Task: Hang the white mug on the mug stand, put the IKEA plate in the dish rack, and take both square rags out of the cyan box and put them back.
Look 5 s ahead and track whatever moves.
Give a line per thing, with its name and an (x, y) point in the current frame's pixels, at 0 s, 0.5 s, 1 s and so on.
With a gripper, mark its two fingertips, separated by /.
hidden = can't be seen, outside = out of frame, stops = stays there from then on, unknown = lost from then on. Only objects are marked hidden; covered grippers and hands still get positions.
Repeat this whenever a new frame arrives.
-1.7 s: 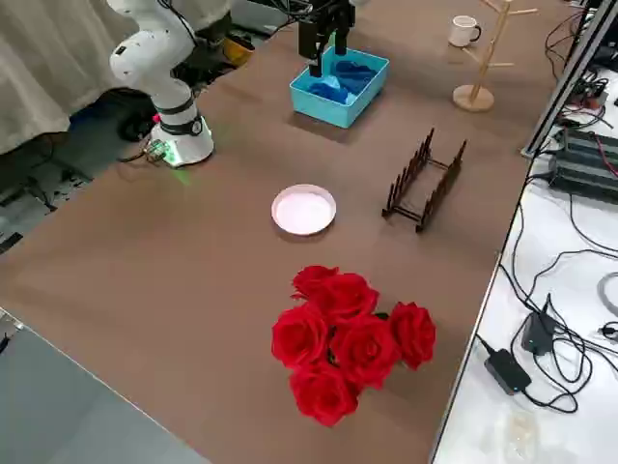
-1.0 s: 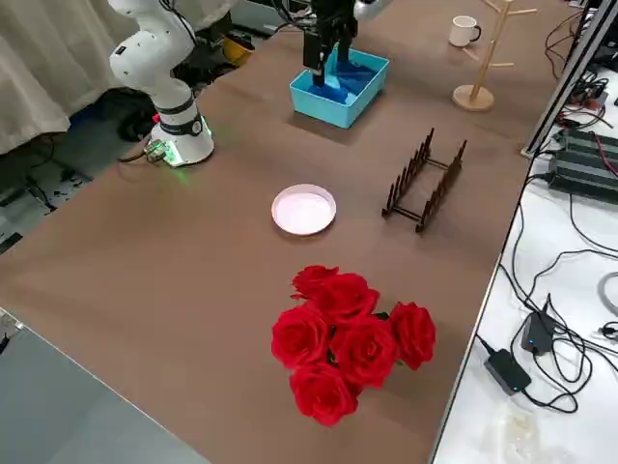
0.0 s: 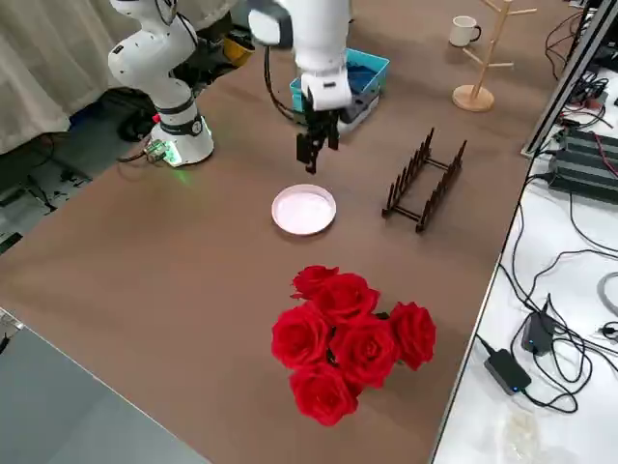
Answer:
pink plate: (303, 210) (303, 210) (303, 210) (303, 210) (306, 210) (311, 209) (317, 209) (327, 177) (338, 138) (359, 133) (379, 133)
white mug: (464, 31) (464, 31) (464, 31) (464, 31) (471, 26) (481, 18) (491, 9) (505, 5) (519, 2) (517, 8) (512, 13)
robot's left gripper: outside outside (472, 15)/(479, 7) (466, 20)/(472, 13) (466, 21)/(469, 19) (475, 14)/(475, 14) outside outside outside outside (514, 6)/(515, 5)
robot's right gripper: (312, 171)/(332, 150) (300, 210)/(318, 188) (292, 235)/(307, 214) (294, 244)/(308, 223) (297, 246)/(306, 231) (301, 242)/(305, 236) (305, 232)/(306, 231) (315, 200)/(316, 199) (326, 151)/(327, 150) (349, 116)/(349, 116) (375, 117)/(376, 117)

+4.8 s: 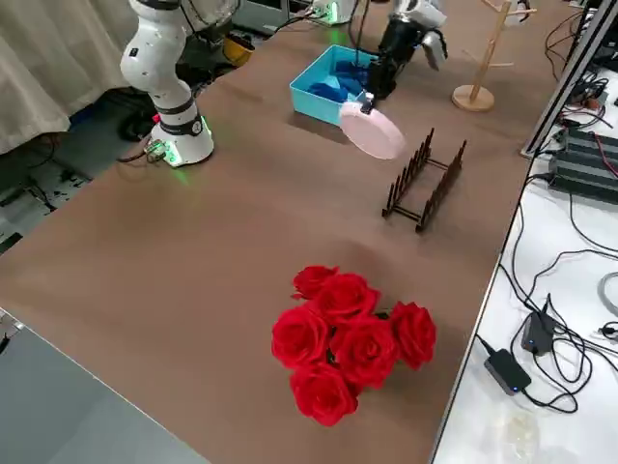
pink plate: (372, 130) (389, 138) (406, 145) (413, 151) (415, 157) (416, 161) (417, 165) (415, 169) (415, 173) (413, 176) (411, 178)
white mug: (516, 12) (507, 16) (499, 20) (494, 23) (491, 26) (488, 29) (487, 33) (487, 37) (501, 46) (499, 46) (496, 46)
robot's left gripper: (519, 3)/(520, 3) (509, 8)/(510, 7) (502, 12)/(502, 11) (499, 13)/(499, 13) (496, 16)/(497, 16) (494, 19)/(495, 19) (491, 25)/(492, 25) (492, 27)/(493, 26) (493, 26)/(500, 22) (494, 19)/(507, 11) (491, 3)/outside
robot's right gripper: (365, 112)/(365, 113) (388, 108)/(388, 108) (402, 118)/(402, 119) (407, 130)/(407, 131) (408, 136)/(408, 136) (408, 141)/(409, 142) (408, 143)/(408, 144) (407, 148)/(407, 149) (406, 153)/(406, 153) stops

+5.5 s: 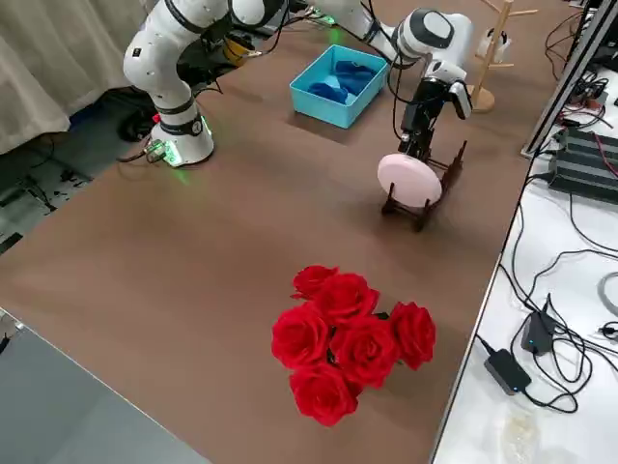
robot's right gripper: (402, 150)/(409, 159) (408, 152)/(415, 161) (420, 155)/(427, 163) (418, 151)/(430, 159) (417, 119)/(432, 121) (379, 100)/(401, 86) (355, 89)/(381, 71) (312, 59)/(339, 41) (311, 61)/(336, 43) (329, 39)/(348, 22) (339, 33)/(352, 15)

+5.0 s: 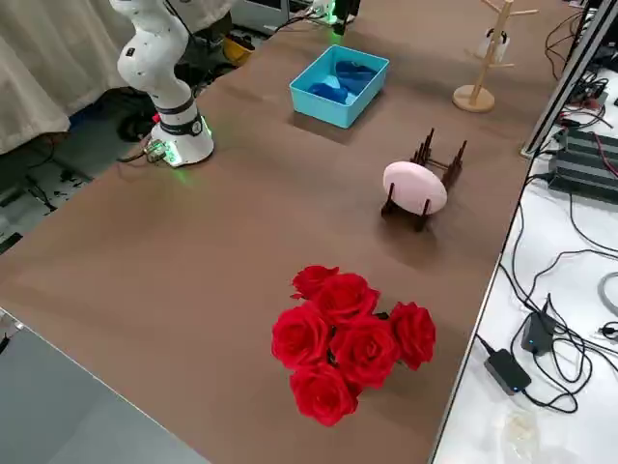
bright blue rag: (329, 93) (329, 93) (329, 93) (329, 93) (329, 93) (329, 93) (329, 93) (331, 89) (335, 84) (338, 78) (336, 85)
robot's left gripper: outside outside outside outside outside outside outside outside outside (403, 4)/outside (372, 26)/(393, 24)
robot's right gripper: (339, 33)/(352, 15) (347, 45)/(358, 28) (338, 48)/(347, 30) (330, 41)/(340, 26) (330, 61)/(340, 47) (324, 82)/(333, 68) (321, 93)/(330, 80) (323, 96)/(329, 88) (331, 87)/(332, 86) (343, 61)/(344, 60) (349, 43)/(349, 43)

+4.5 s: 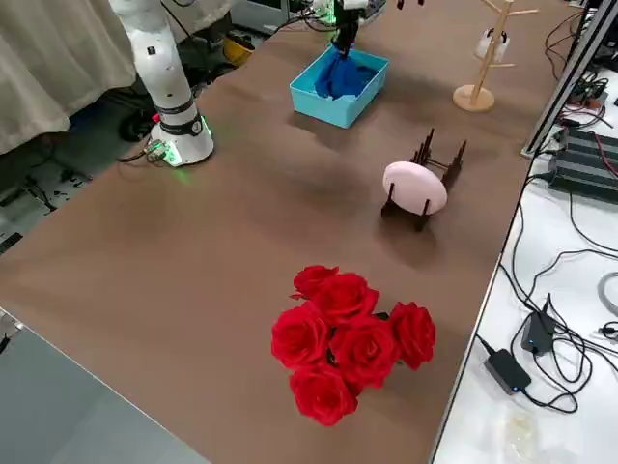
bright blue rag: (338, 78) (336, 85) (334, 91) (321, 123) (305, 160) (291, 194) (285, 218) (296, 207) (311, 186) (305, 194) (299, 202)
dark blue rag: (354, 76) (354, 76) (354, 76) (354, 76) (354, 76) (354, 77) (352, 79) (375, 56) (405, 26) (415, 27) (426, 28)
robot's left gripper: (403, 4)/outside (372, 26)/(393, 24) (346, 60)/(368, 58) (338, 70)/(359, 67) (346, 82)/(366, 75) (346, 90)/(365, 83) (353, 90)/(359, 88) (369, 64)/(369, 64) (410, 24)/(410, 24) (445, 17)/(445, 17) (448, 24)/(448, 24)
robot's right gripper: (343, 61)/(344, 60) (349, 43)/(349, 43) (339, 65)/(339, 64) (312, 109)/(314, 109) (304, 149)/(305, 148) (290, 175)/(291, 174) (275, 213)/(276, 212) (296, 199)/(296, 198) (319, 169)/(319, 169) (319, 167)/(320, 167) (294, 199)/(295, 199)

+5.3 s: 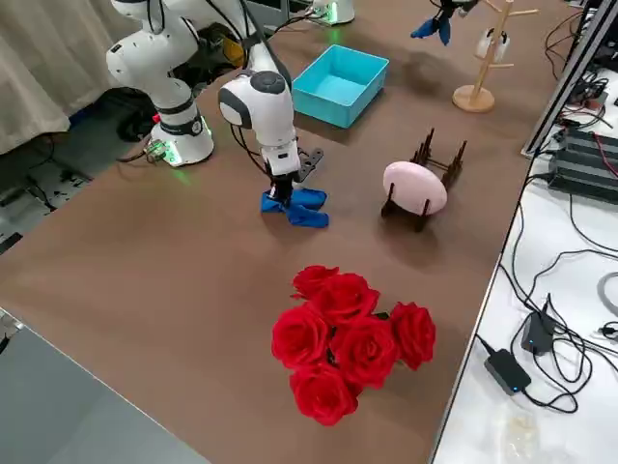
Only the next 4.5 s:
bright blue rag: (295, 207) (300, 192) (305, 177) (311, 153) (320, 92) (325, 56) (325, 60) (328, 73) (330, 85) (330, 91)
dark blue rag: (433, 28) (433, 33) (434, 38) (436, 40) (442, 28) (445, 25) (443, 37) (437, 49) (434, 56) (443, 39)
robot's left gripper: (440, 27)/(440, 27) (437, 43)/(437, 43) (434, 50)/(434, 50) (443, 40)/(443, 40) (448, 29)/(448, 29) (454, 19)/(454, 19) (449, 38)/(449, 38) (442, 55)/(442, 55) (442, 58)/(442, 58) (451, 44)/(451, 44)
robot's right gripper: (287, 206)/(287, 205) (301, 193)/(301, 192) (313, 170)/(314, 170) (311, 139)/(311, 138) (321, 63)/(322, 63) (325, 20)/(326, 19) (326, 43)/(326, 42) (327, 59)/(327, 59) (328, 70)/(329, 70) (326, 69)/(340, 63)

